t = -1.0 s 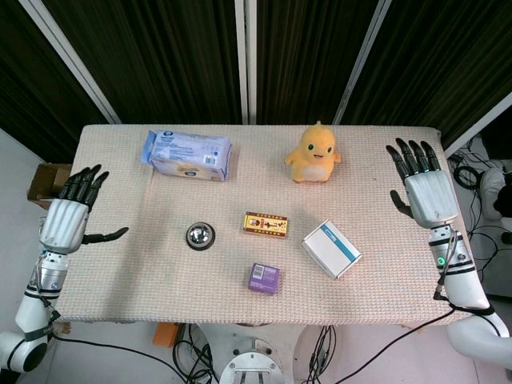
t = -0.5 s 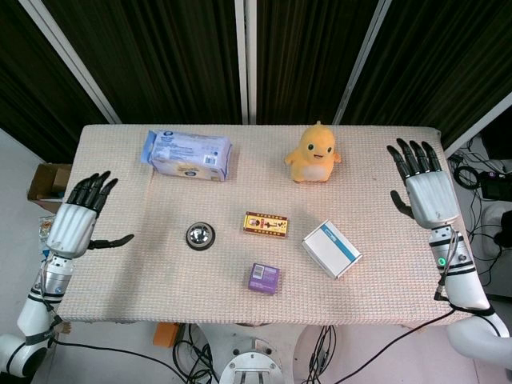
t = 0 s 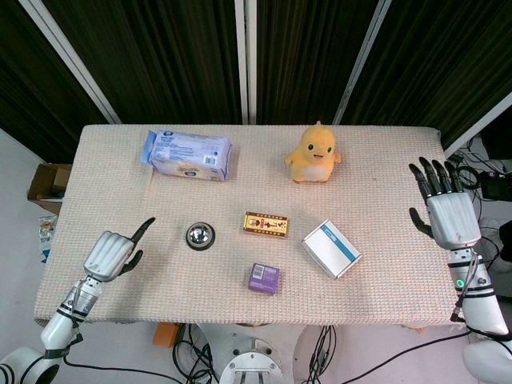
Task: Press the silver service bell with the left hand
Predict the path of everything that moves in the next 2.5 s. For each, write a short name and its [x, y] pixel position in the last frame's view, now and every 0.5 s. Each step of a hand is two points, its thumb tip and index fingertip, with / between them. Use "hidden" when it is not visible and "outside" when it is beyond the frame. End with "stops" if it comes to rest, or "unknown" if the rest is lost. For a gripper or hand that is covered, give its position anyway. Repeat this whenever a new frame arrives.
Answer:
left robot hand: [141, 251]/[154, 218] [162, 257]/[179, 228] [174, 260]/[193, 231] [179, 258]/[198, 230] stops
right robot hand: [412, 210]/[410, 166] [434, 225]/[440, 181] stops

